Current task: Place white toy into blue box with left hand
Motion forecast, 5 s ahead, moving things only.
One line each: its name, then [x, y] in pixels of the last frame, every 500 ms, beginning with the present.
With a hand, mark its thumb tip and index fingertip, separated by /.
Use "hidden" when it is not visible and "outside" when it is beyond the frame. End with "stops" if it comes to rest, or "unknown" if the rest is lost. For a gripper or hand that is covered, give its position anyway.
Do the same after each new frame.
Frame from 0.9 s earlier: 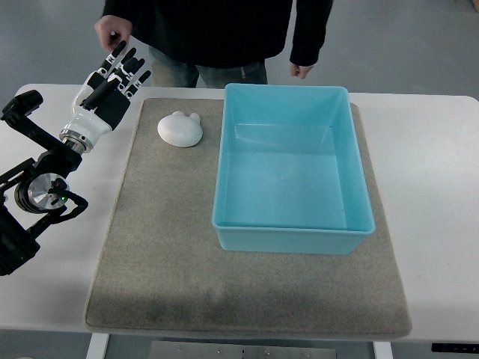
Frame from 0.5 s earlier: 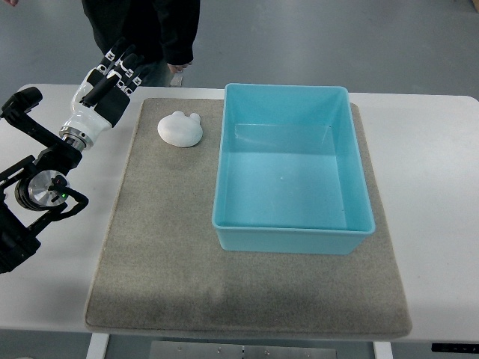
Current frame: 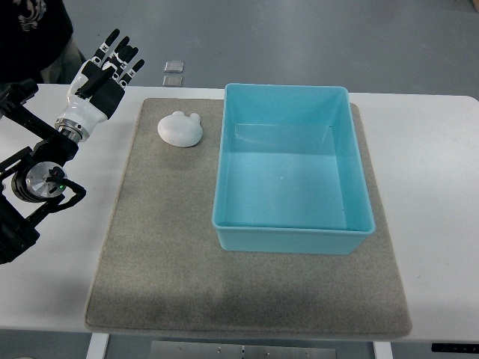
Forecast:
black and white robot hand: [131, 47]/[117, 30] [134, 42]/[121, 24] [133, 46]/[122, 27] [118, 42]/[105, 24] [110, 29]/[92, 8] [135, 45]/[123, 7] [150, 84]/[150, 43] [164, 124]/[177, 80] [174, 147]/[193, 106] [177, 144]/[192, 116] [180, 140]/[190, 121]

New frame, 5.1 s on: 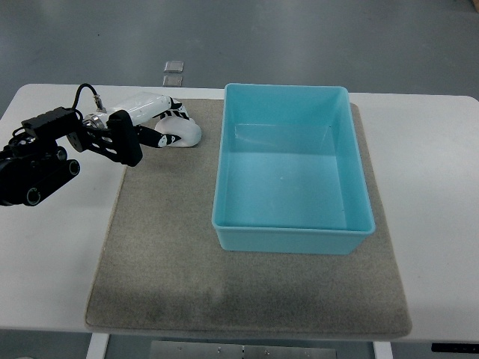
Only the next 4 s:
white plush toy: [178, 130] [225, 134] [271, 138] [292, 168] [291, 181] stops
black and white robot hand: [180, 138]/[189, 120] [225, 143]/[238, 123] [269, 147]/[286, 126] [283, 179]/[309, 150] [275, 166]/[311, 108] [229, 58]/[204, 1] [149, 33]/[124, 19] [116, 31]/[102, 30] [113, 31]/[104, 29]

